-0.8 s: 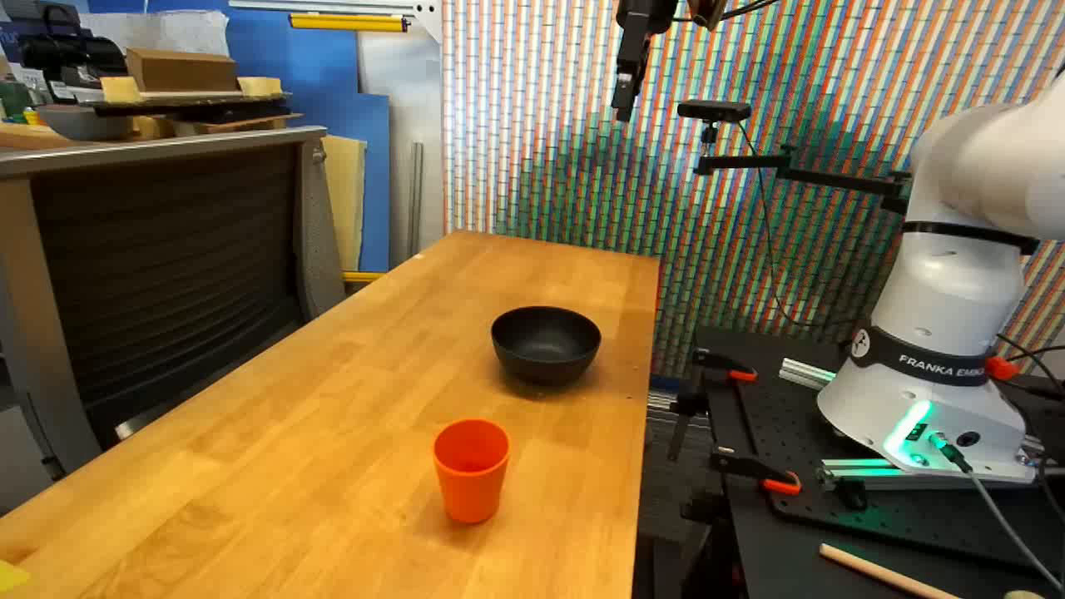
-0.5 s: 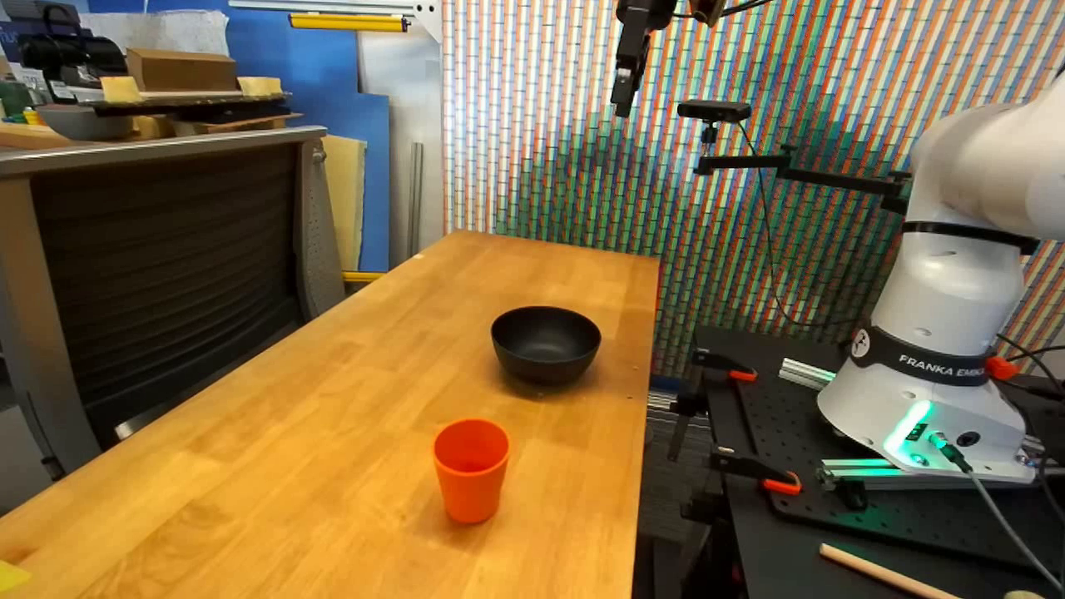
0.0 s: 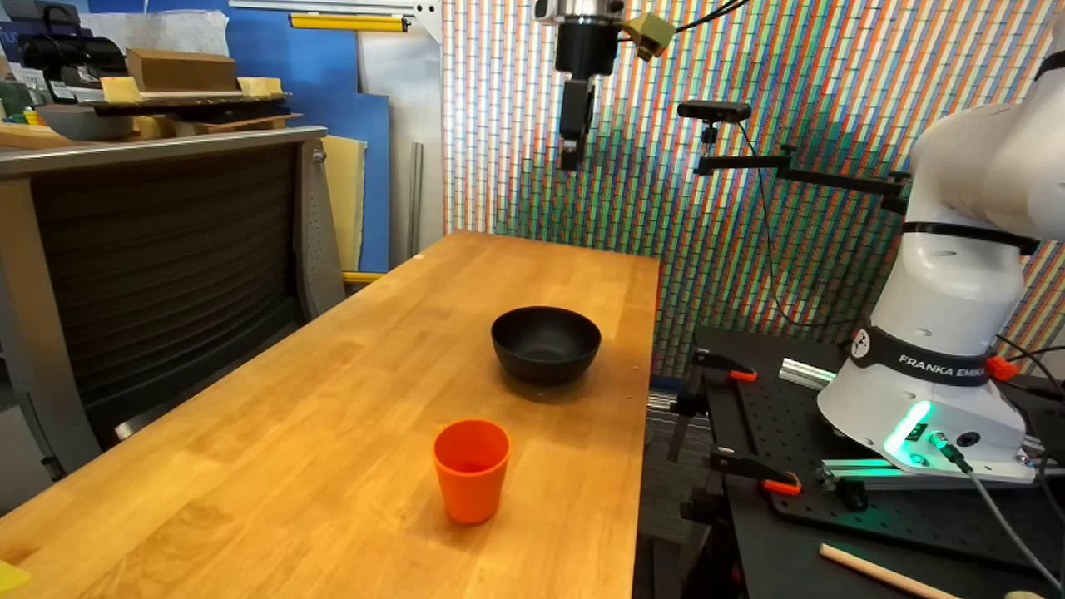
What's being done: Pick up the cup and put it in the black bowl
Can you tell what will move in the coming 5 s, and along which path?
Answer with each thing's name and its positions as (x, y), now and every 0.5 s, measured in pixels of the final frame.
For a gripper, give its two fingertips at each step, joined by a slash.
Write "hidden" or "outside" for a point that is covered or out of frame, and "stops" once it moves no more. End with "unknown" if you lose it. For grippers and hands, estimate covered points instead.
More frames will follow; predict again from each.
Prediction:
orange plastic cup: (471, 471) (471, 471) (471, 471) (471, 471) (471, 471) (471, 471) (468, 411) (491, 281) (546, 310) (554, 336) (554, 336)
gripper: (576, 161)/(570, 170) (498, 248)/(497, 280) (461, 322)/(461, 364) (487, 371)/(483, 413) (479, 404)/(472, 448) (477, 434)/(475, 453) (477, 385)/(476, 387) (500, 259)/(499, 260) (558, 291)/(557, 292) (562, 318)/(556, 326) (547, 238)/(535, 257)

